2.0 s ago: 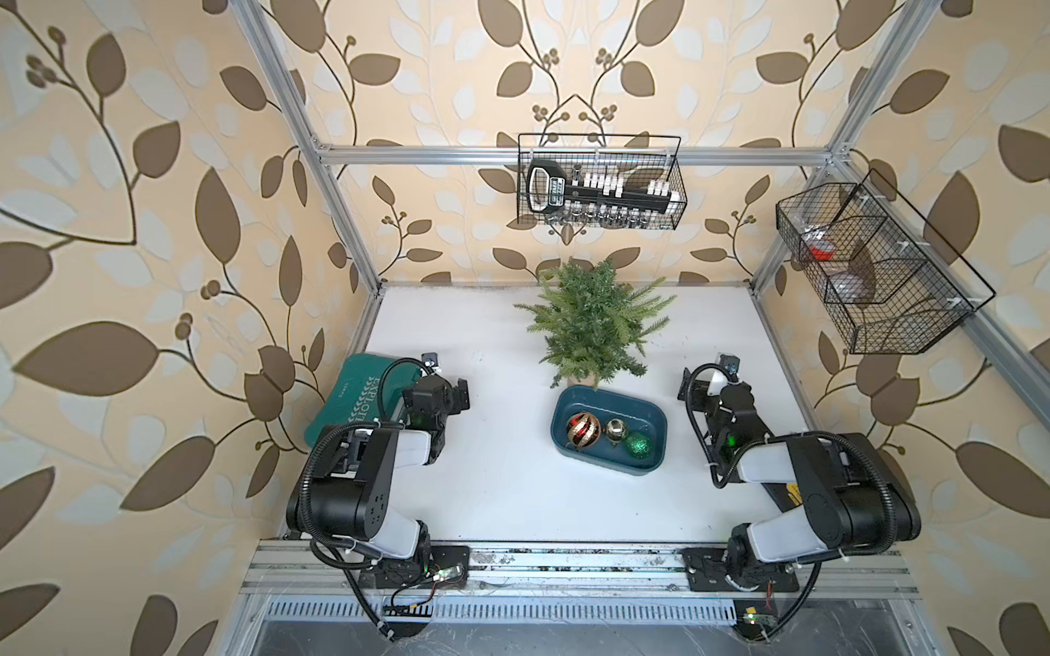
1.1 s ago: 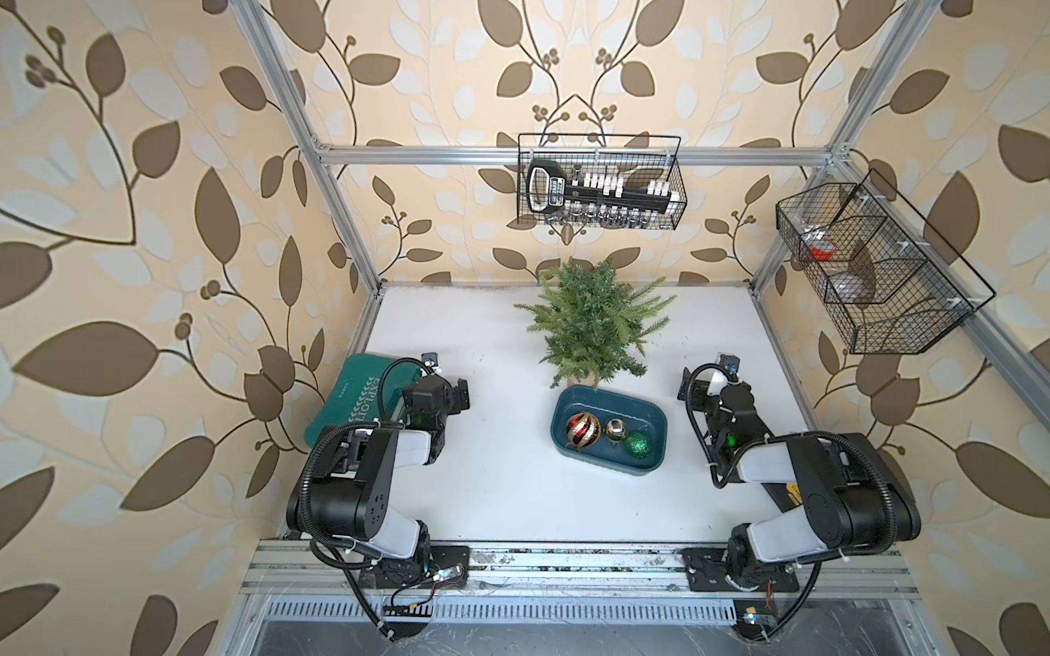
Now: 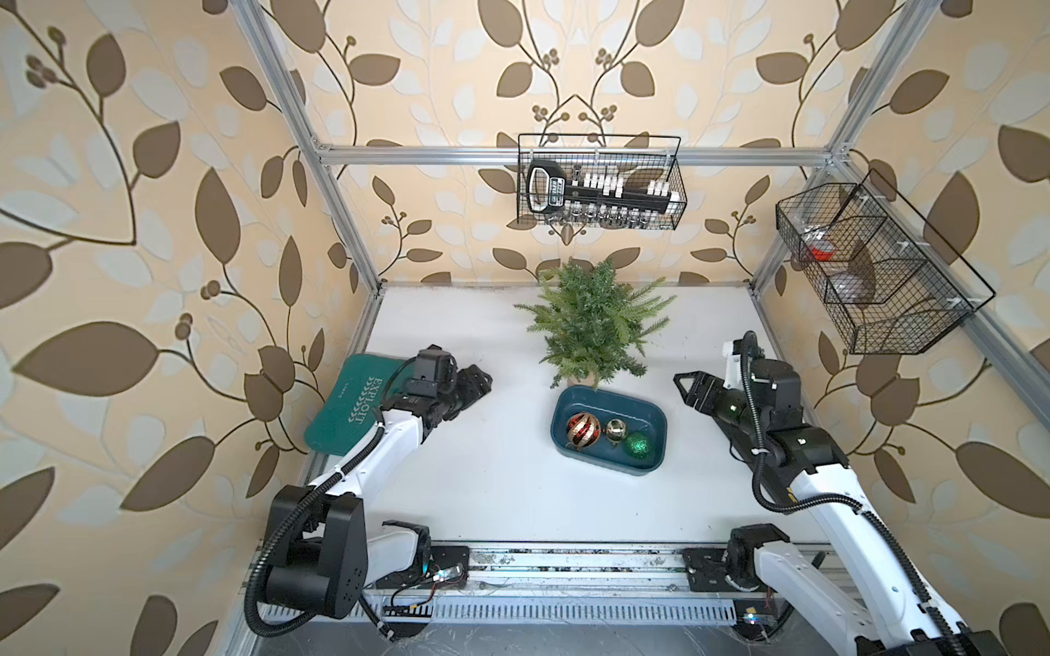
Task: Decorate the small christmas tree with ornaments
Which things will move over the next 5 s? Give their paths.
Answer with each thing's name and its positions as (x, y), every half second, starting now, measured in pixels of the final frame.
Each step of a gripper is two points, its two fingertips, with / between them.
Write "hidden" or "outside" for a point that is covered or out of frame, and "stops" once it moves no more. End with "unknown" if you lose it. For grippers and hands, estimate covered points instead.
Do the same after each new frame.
gold ball ornament: (615, 430) (615, 430) (615, 430) (612, 429) (612, 429) (618, 431) (623, 432) (627, 428) (632, 425) (632, 415) (628, 424)
robot's left gripper: (467, 396)/(490, 379) (512, 428)/(532, 419) (528, 441)/(547, 434) (533, 443)/(551, 435) (530, 445)/(549, 437) (530, 442)/(548, 434) (529, 444)/(548, 436) (528, 446)/(547, 438) (523, 442)/(542, 435) (521, 408)/(541, 403) (521, 419)/(540, 413)
robot's right gripper: (676, 377)/(700, 386) (628, 440)/(650, 442) (624, 442)/(650, 443) (615, 448)/(641, 449) (609, 446)/(638, 447) (611, 445)/(644, 446) (610, 432)/(642, 434) (609, 431)/(639, 433) (620, 426)/(641, 427) (624, 410)/(642, 407) (617, 435)/(637, 432)

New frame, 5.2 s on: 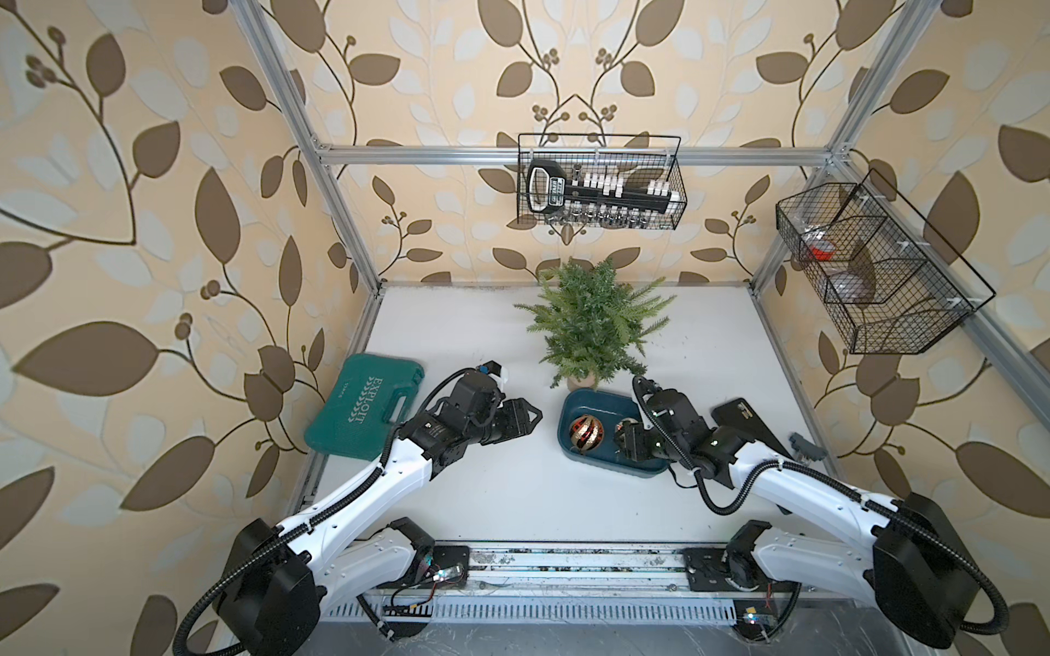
gold ball ornament: (625, 433) (619, 433) (622, 435) (626, 425) (630, 411) (635, 390) (669, 331) (691, 291) (693, 284) (703, 277) (710, 274)
robot's left gripper: (522, 421)/(541, 415) (523, 421)/(542, 415) (523, 423)/(542, 417) (524, 423)/(543, 416) (524, 422)/(543, 416) (534, 406)/(551, 402) (546, 371)/(563, 368) (553, 360)/(571, 356) stops
robot's right gripper: (615, 437)/(635, 435) (615, 433)/(641, 431) (613, 433)/(640, 430) (614, 444)/(637, 440) (615, 417)/(634, 413) (620, 395)/(637, 390) (646, 328)/(666, 326) (671, 294)/(690, 296) (672, 280)/(691, 283) (683, 276)/(703, 279) (692, 275)/(713, 278)

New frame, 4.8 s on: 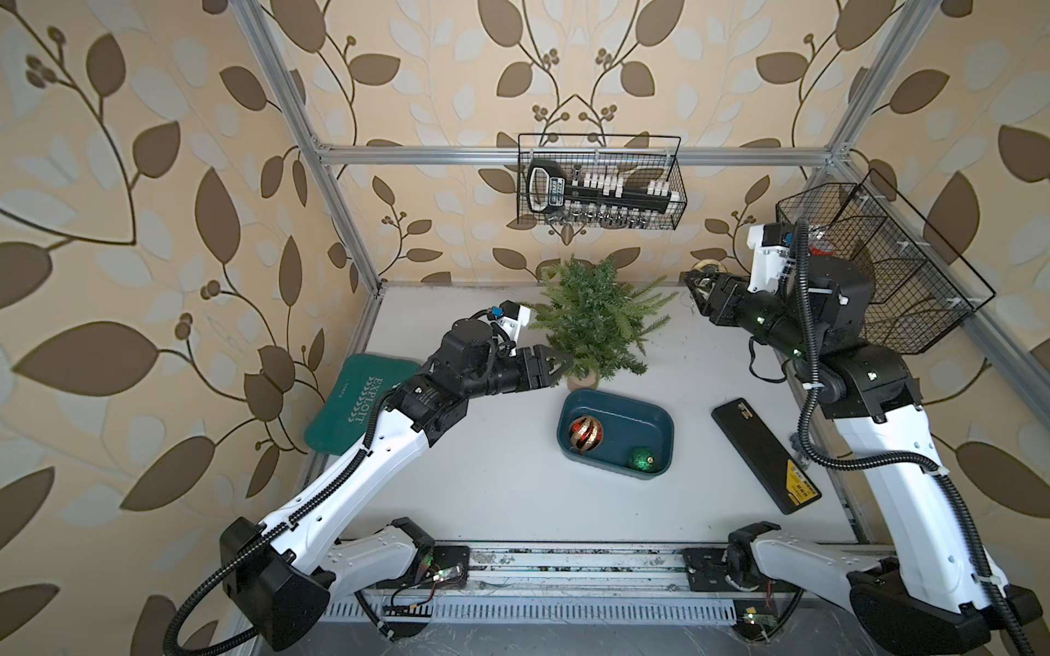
gold ball ornament: (707, 276) (714, 271) (705, 269) (689, 272) (678, 277) (669, 284) (661, 292) (648, 341) (648, 343) (655, 331) (644, 341)
robot's left gripper: (554, 365)/(572, 361) (552, 367)/(571, 363) (551, 371)/(569, 367) (550, 373)/(568, 369) (549, 375)/(567, 371) (549, 376)/(567, 372) (549, 376)/(567, 372) (549, 376)/(567, 372) (546, 376)/(565, 372) (533, 390)/(554, 387) (516, 426)/(540, 422)
robot's right gripper: (689, 276)/(710, 279) (696, 269)/(718, 272) (687, 269)/(709, 273) (671, 272)/(693, 274) (661, 275)/(682, 276) (650, 281)/(671, 281) (643, 295)/(663, 291) (642, 312)/(666, 305) (655, 320)/(680, 311) (657, 388)/(681, 381) (629, 434)/(655, 432)

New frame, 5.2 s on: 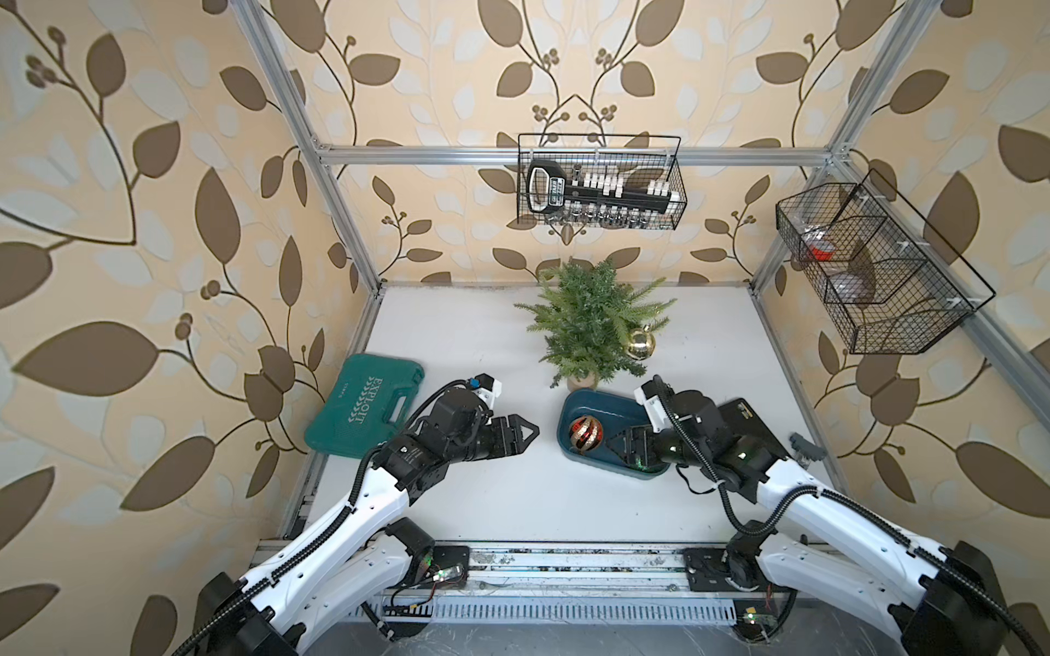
red and gold striped ball ornament: (586, 433) (586, 433) (586, 432) (586, 429) (599, 421) (618, 399) (616, 345) (610, 292) (610, 271) stops
robot's left gripper: (513, 436)/(538, 431) (514, 443)/(538, 437) (515, 442)/(539, 436) (515, 443)/(539, 437) (516, 441)/(540, 435) (529, 419)/(549, 415) (544, 379)/(561, 376) (555, 343)/(572, 341) (558, 340)/(576, 338) (558, 340)/(578, 336) (560, 329)/(581, 326)
robot's right gripper: (607, 442)/(633, 438) (585, 434)/(612, 432) (576, 437)/(602, 435) (573, 432)/(596, 431) (587, 417)/(608, 414) (611, 410)/(630, 402) (607, 355)/(627, 342) (600, 290)/(624, 281) (592, 276)/(616, 269) (596, 267)/(619, 263) (594, 275)/(616, 271)

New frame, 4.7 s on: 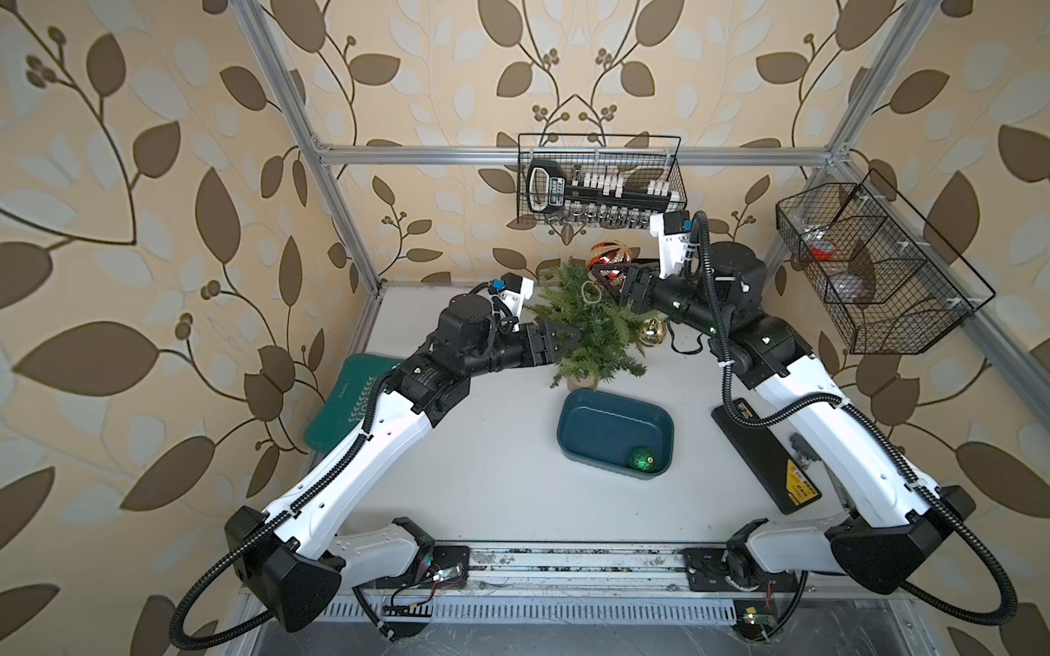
red and gold striped ball ornament: (610, 266) (610, 273) (616, 283) (612, 299) (608, 307) (604, 346) (598, 359) stops
robot's left gripper: (558, 337)/(579, 334) (565, 325)/(583, 321) (571, 317)/(585, 314) (572, 309)/(585, 306) (569, 307)/(582, 304) (570, 307)/(583, 304) (562, 307)/(578, 304) (542, 342)/(562, 339) (523, 397)/(544, 396) (523, 439)/(544, 436) (526, 441)/(547, 437)
robot's right gripper: (596, 267)/(619, 264) (596, 275)/(618, 271) (605, 285)/(626, 283) (601, 303)/(619, 299) (598, 313)/(614, 307) (597, 316)/(613, 309) (607, 325)/(623, 315) (636, 373)/(654, 360) (638, 414)/(659, 408) (634, 444)/(659, 445) (631, 459)/(657, 460)

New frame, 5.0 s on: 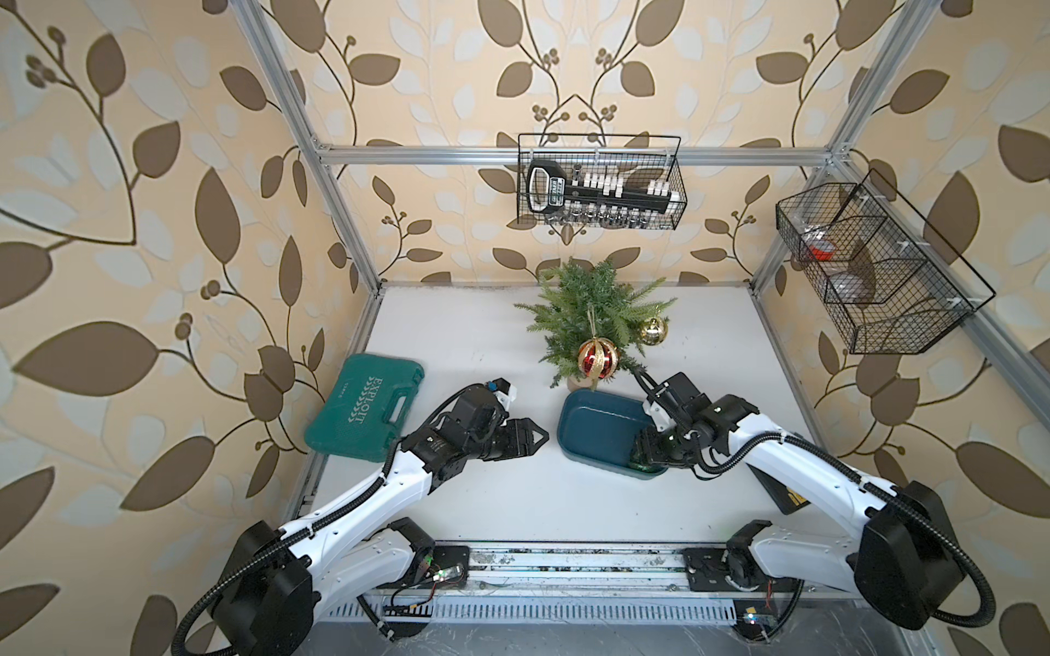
green glitter ball ornament: (641, 459) (636, 455) (632, 451) (635, 428) (631, 402) (612, 396) (596, 390) (591, 387) (587, 384) (551, 349) (525, 307)
robot's left gripper: (526, 441)/(548, 437) (527, 443)/(548, 439) (526, 443)/(548, 439) (534, 416)/(556, 412) (553, 397)/(574, 395) (572, 392)/(589, 388) (588, 397)/(603, 392) (591, 392)/(601, 389) (588, 388)/(599, 386) (548, 348)/(563, 347) (521, 309)/(540, 303)
robot's right gripper: (631, 459)/(657, 461) (621, 461)/(646, 462) (618, 458)/(639, 459) (624, 429)/(641, 427) (623, 411)/(634, 399) (602, 409)/(610, 392) (584, 406)/(593, 387) (580, 400)/(591, 381) (581, 399)/(598, 373) (608, 367)/(628, 340) (593, 314)/(618, 301)

